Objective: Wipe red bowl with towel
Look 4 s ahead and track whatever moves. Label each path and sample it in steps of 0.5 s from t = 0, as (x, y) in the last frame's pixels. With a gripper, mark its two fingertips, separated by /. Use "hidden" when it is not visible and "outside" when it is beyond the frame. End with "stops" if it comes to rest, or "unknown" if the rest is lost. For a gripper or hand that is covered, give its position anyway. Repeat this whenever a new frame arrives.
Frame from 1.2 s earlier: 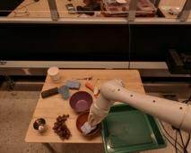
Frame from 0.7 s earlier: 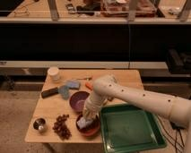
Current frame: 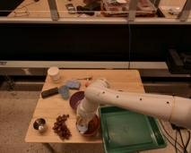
light blue towel: (82, 127) (88, 131) (94, 129) (84, 123) (79, 124) (83, 131) (88, 130) (89, 124) (85, 122)
robot's right gripper: (80, 121)/(78, 121) (85, 127)/(84, 127) (91, 124)/(90, 123) (83, 115)/(82, 115) (74, 117)/(73, 117) (82, 125)/(81, 124) (89, 125)/(87, 124) (93, 117)/(92, 116) (84, 114)/(82, 113)

